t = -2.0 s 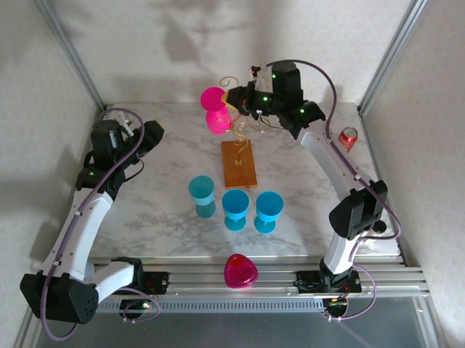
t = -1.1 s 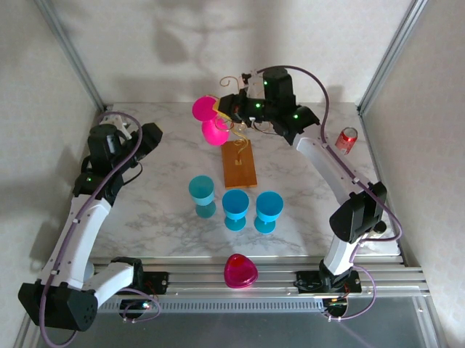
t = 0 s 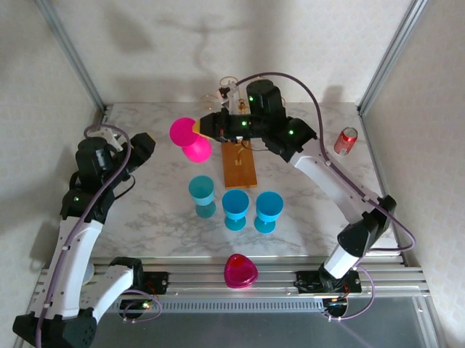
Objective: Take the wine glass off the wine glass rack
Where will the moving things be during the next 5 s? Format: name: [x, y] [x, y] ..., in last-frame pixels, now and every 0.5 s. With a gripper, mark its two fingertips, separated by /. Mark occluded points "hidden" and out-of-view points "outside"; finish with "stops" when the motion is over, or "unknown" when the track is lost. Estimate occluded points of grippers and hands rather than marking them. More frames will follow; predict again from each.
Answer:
pink plastic wine glass: [192, 142] [199, 154] [206, 167] [207, 171] [198, 164] [191, 157] [192, 154] [191, 148] [185, 149] stops
robot's left gripper: [142, 144]/[151, 137] [144, 156]/[154, 149] [151, 160]/[161, 154] [151, 165]/[161, 158] [148, 169]/[158, 161] [149, 171]/[160, 163] [154, 174]/[163, 165] [156, 179]/[165, 170] [158, 183]/[167, 173] [164, 183]/[170, 173] [165, 183]/[171, 173]
robot's right gripper: [194, 130]/[194, 130] [209, 165]/[209, 165] [215, 174]/[215, 174] [204, 177]/[204, 177] [191, 184]/[191, 184] [182, 178]/[182, 178] [185, 183]/[185, 183] [182, 177]/[182, 177] [176, 181]/[176, 181] stops

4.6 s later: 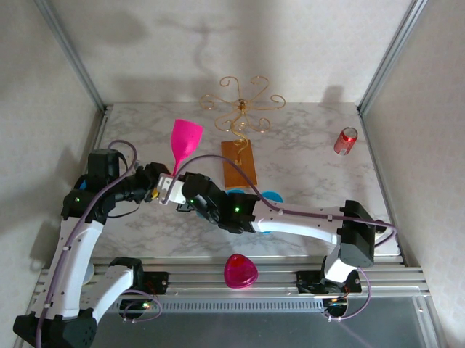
pink plastic wine glass: [184, 146] [184, 147] [184, 148] [189, 149] [191, 150] [190, 152] [188, 153] [187, 154] [187, 154] [188, 155] [189, 159]
robot's left gripper: [164, 183]/[171, 173] [165, 182]/[171, 173] [167, 180]/[170, 175] [170, 177]/[170, 175] [171, 175]/[171, 175] [169, 173]/[169, 172] [165, 174]/[166, 174] stops
robot's right gripper: [175, 180]/[175, 180] [174, 182]/[174, 182] [172, 184]/[172, 184] [173, 185]/[173, 185] [174, 188]/[177, 182] [179, 190]/[186, 179] [196, 167]/[209, 153] [191, 152]/[204, 143] [186, 156]/[197, 149] [190, 155]/[193, 153] [190, 155]/[190, 155]

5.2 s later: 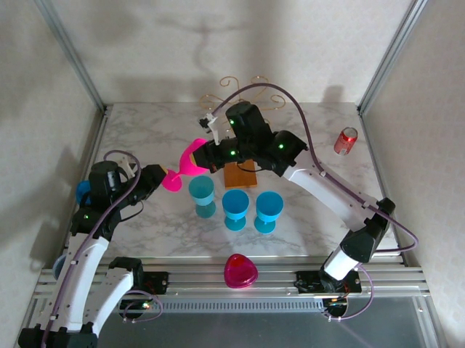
pink plastic wine glass: [190, 162] [198, 162] [234, 166] [269, 170] [289, 161] [294, 162] [291, 167] [289, 172] [289, 177] stops
robot's left gripper: [161, 174]/[165, 169] [159, 172]/[164, 167] [157, 168]/[162, 162] [157, 165]/[162, 159] stops
robot's right gripper: [192, 159]/[192, 159] [202, 160]/[202, 160] [241, 168]/[241, 168] [271, 172]/[271, 172] [282, 156]/[282, 156] [289, 153]/[289, 153] [286, 158]/[286, 158] [284, 164]/[284, 164] [283, 169]/[283, 169] [282, 173]/[282, 173] [282, 173]/[282, 173]

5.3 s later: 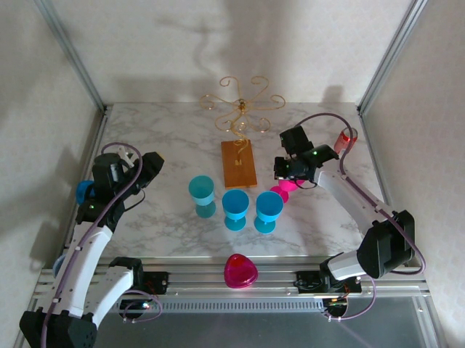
robot's left gripper: [156, 163]/[161, 156] [156, 163]/[161, 156] [156, 163]/[161, 156] [154, 161]/[160, 154] [141, 151]/[160, 137] [131, 142]/[153, 130] [127, 136]/[151, 126] [127, 135]/[152, 127] [127, 141]/[153, 134] [122, 154]/[148, 147] [124, 165]/[150, 158]
robot's right gripper: [280, 173]/[282, 173] [278, 173]/[284, 173] [278, 165]/[286, 166] [293, 161]/[303, 163] [307, 166]/[334, 174] [314, 163]/[340, 170] [315, 153]/[341, 159] [315, 154]/[340, 160] [314, 154]/[338, 159] [312, 158]/[337, 163] [310, 160]/[334, 164]

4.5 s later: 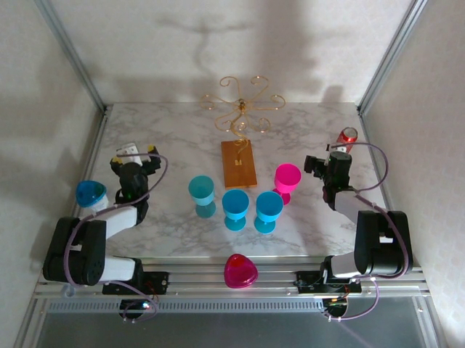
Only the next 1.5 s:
robot's left gripper: [122, 155]/[148, 147] [124, 165]/[150, 159] [123, 165]/[149, 159] [121, 171]/[147, 164]
robot's right gripper: [312, 158]/[337, 163] [310, 160]/[334, 165] [306, 169]/[330, 172] [306, 167]/[329, 170]

